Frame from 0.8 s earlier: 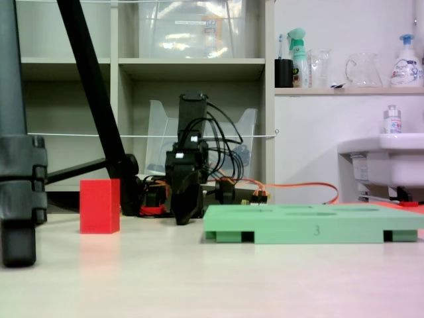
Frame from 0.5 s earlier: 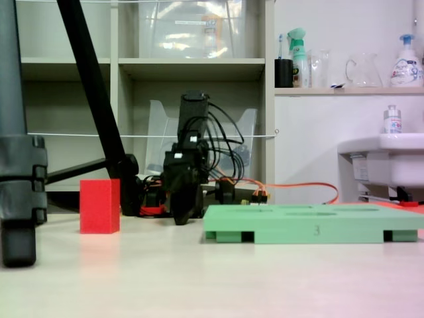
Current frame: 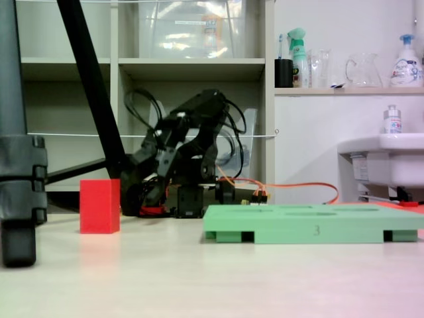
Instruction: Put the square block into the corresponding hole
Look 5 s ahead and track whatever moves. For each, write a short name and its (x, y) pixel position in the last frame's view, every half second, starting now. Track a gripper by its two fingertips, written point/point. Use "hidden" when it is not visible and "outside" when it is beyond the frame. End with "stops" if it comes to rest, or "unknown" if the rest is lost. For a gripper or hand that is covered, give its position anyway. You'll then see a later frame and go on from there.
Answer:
red rectangular block: (100, 206) (100, 206) (100, 206) (100, 206) (101, 206) (123, 183) (183, 143) (275, 169) (296, 183) stops
black robot gripper: (125, 195)/(148, 205) (102, 130)/(128, 142) (80, 150)/(125, 163) (68, 172)/(125, 185) (76, 192)/(126, 201) (103, 176)/(144, 180) (164, 136)/(203, 141) (253, 166)/(292, 163) (275, 180)/(313, 176) (276, 182)/(314, 178) (277, 183)/(315, 179)

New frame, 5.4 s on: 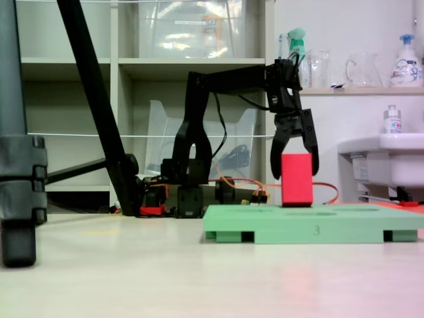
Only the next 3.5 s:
red rectangular block: (297, 179) (295, 189) (295, 203) stops
black robot gripper: (277, 179)/(315, 175) (276, 187)/(313, 185) (262, 201)/(314, 203) (248, 140)/(290, 141) (192, 110)/(193, 113) (178, 223)/(180, 223) stops

